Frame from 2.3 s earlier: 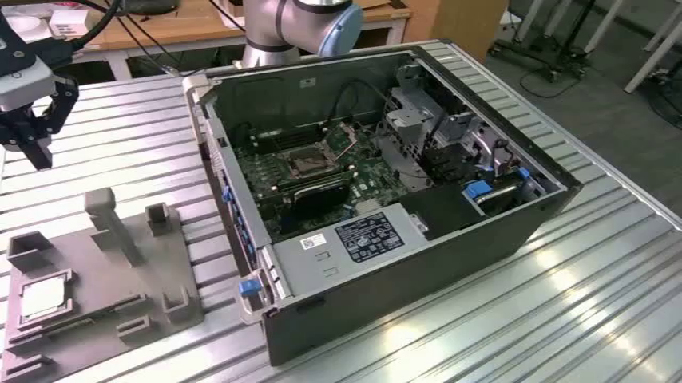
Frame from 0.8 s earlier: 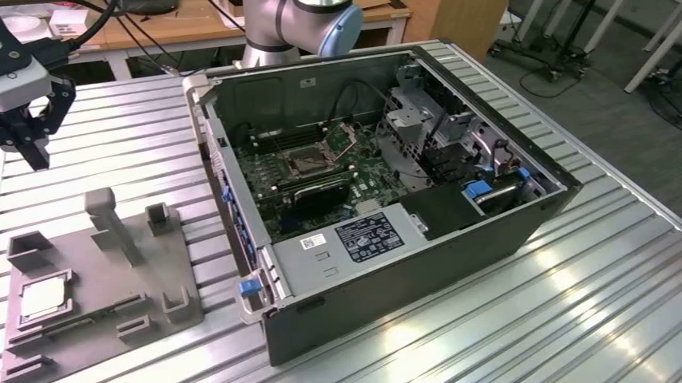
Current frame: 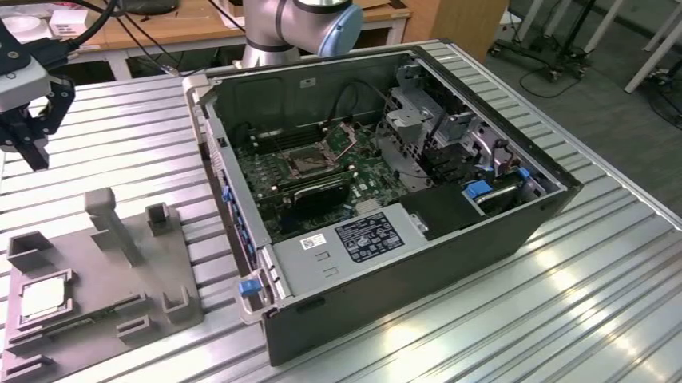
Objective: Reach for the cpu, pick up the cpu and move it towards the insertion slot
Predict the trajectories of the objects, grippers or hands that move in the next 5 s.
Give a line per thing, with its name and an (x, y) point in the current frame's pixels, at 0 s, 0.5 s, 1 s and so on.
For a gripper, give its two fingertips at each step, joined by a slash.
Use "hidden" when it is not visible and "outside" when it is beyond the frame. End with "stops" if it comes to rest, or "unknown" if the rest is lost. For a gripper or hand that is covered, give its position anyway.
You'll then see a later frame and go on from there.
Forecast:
black robot gripper: (37, 169)/(43, 168) (36, 169)/(42, 168) (35, 170)/(40, 168) (33, 170)/(38, 169) (31, 170)/(36, 169) (29, 171)/(34, 169) (27, 171)/(33, 170) stops

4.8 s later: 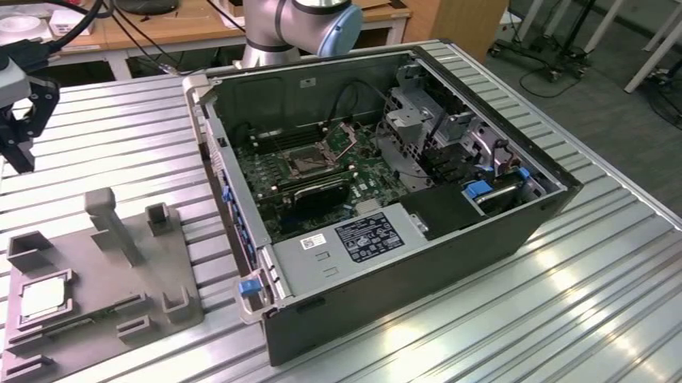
black robot gripper: (23, 172)/(29, 170) (22, 172)/(27, 171) (21, 173)/(26, 171) (20, 173)/(25, 171) (18, 173)/(23, 171) (17, 173)/(23, 172) (16, 174)/(22, 172) (14, 174)/(19, 173) (12, 175)/(17, 173) (9, 176)/(14, 174) (5, 177)/(10, 175)

